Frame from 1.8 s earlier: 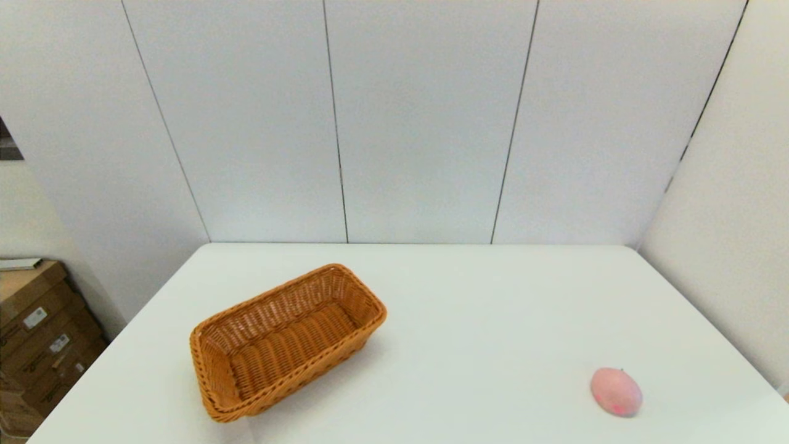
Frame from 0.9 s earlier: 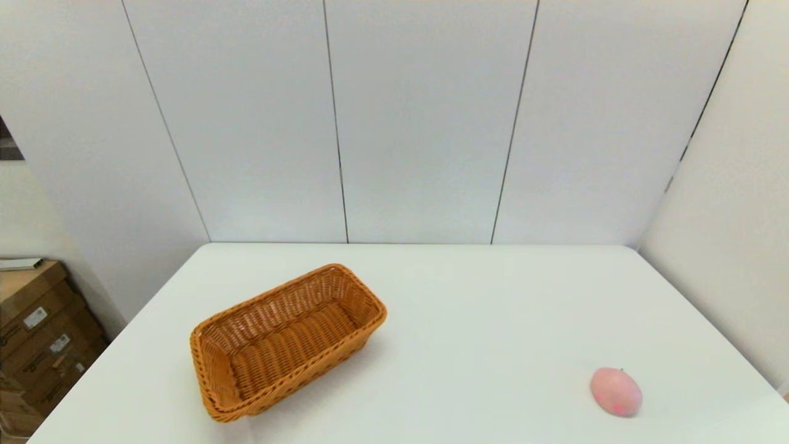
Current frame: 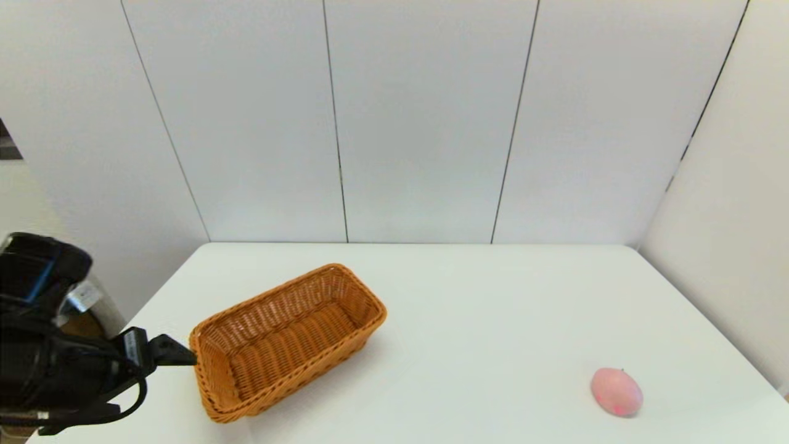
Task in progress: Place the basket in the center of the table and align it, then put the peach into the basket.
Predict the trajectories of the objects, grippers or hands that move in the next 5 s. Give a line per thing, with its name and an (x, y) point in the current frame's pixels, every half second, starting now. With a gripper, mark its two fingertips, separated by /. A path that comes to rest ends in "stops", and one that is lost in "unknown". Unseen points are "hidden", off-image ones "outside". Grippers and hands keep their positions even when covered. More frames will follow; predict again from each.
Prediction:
brown wicker basket: (286, 342) (286, 342) (286, 342) (295, 337) (314, 327) (370, 310) (408, 327) (422, 349) (434, 366) (438, 374) (437, 374)
robot's left gripper: (115, 416)/(192, 366) (178, 393)/(240, 348) (194, 399)/(252, 357) (212, 389)/(240, 369) (232, 367)/(239, 362) (292, 331)/(299, 326) (328, 339)/(335, 336) (335, 359)/(341, 357) (347, 377)/(354, 375) stops

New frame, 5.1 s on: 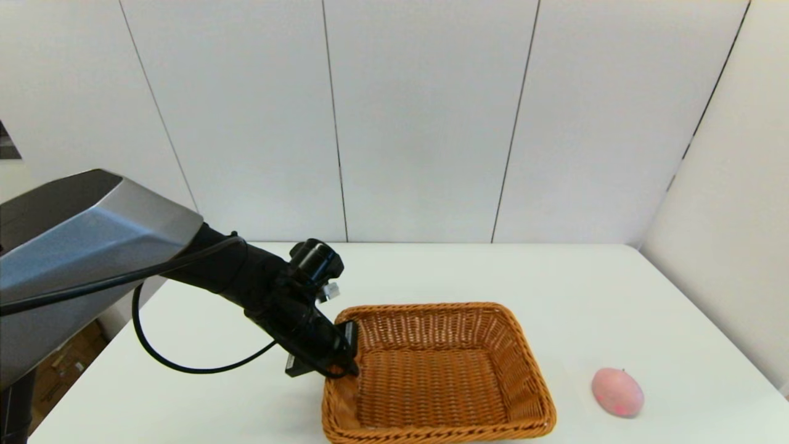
robot's left gripper: (348, 378)/(355, 376) (349, 378)/(356, 376) (348, 380)/(355, 378) (335, 382)/(367, 372) (303, 315)/(348, 299) (132, 227)/(187, 208) outside outside outside outside outside

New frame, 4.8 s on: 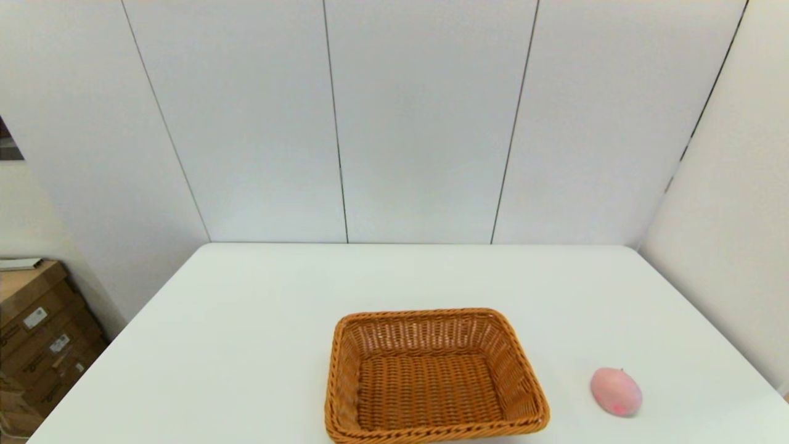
pink peach: (616, 391) (616, 391) (616, 391) (616, 391) (616, 391) (614, 389) (607, 367) (565, 330) (476, 324) (436, 367) (428, 366)
robot's right gripper: outside outside (732, 360)/outside (622, 393)/(689, 385) (601, 407)/(662, 398) (601, 396)/(635, 391) (615, 393)/(618, 392) (569, 311)/(571, 311) (476, 326)/(487, 320) (469, 319)/(509, 304) (573, 263)/(639, 260)

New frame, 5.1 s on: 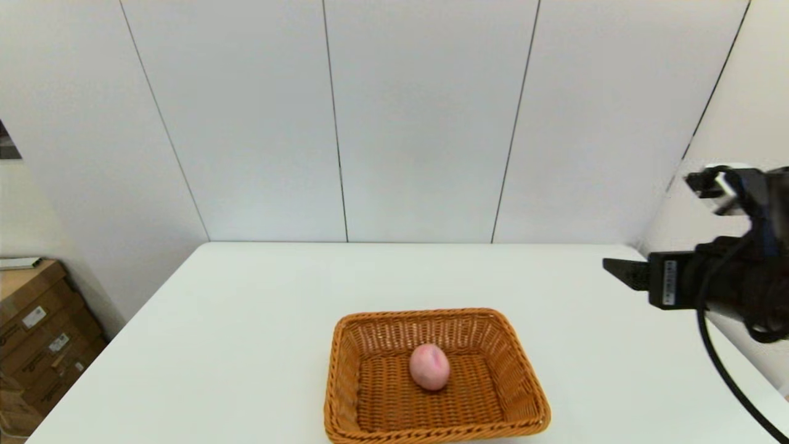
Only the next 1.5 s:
robot's right gripper: (609, 264)/(683, 262) (788, 363)/outside outside (697, 410)/outside

